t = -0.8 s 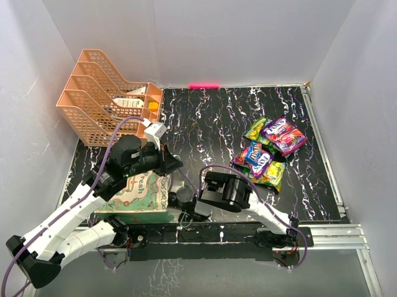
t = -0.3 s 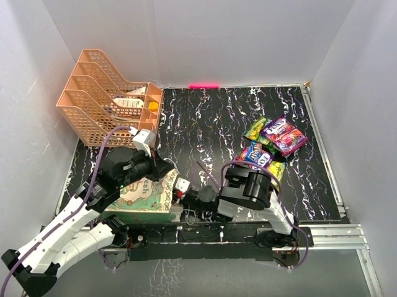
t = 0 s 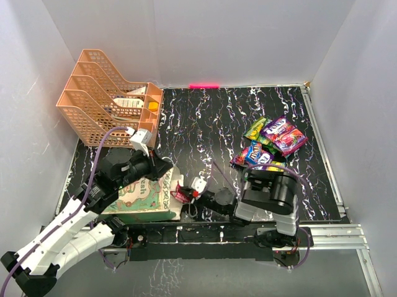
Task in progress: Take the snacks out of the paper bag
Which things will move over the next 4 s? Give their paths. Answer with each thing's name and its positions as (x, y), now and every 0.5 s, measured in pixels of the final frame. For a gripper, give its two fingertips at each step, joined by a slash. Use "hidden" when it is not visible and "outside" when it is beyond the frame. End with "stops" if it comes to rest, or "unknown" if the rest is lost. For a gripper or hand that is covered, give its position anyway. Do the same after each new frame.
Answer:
green printed paper bag: (140, 196) (141, 194) (172, 176) (182, 172) (181, 168) (180, 165) stops
small red snack packet: (180, 195) (198, 180) (225, 151) (241, 135) hidden hidden hidden hidden (267, 164)
robot's left gripper: (172, 163)/(172, 164) (172, 161)/(173, 161) (188, 139)/(188, 139) (164, 145)/(164, 145) (158, 143)/(159, 143) (154, 140)/(158, 139) (145, 138)/(160, 137) (126, 133)/(151, 132) (88, 118)/(116, 117)
robot's right gripper: (178, 188)/(179, 187) (196, 173)/(196, 172) (232, 145)/(233, 144) (250, 131)/(252, 131) (269, 144)/(270, 144) (275, 157)/(276, 157) (274, 159)/(276, 161) (267, 153)/(282, 163) (271, 119)/(296, 120)

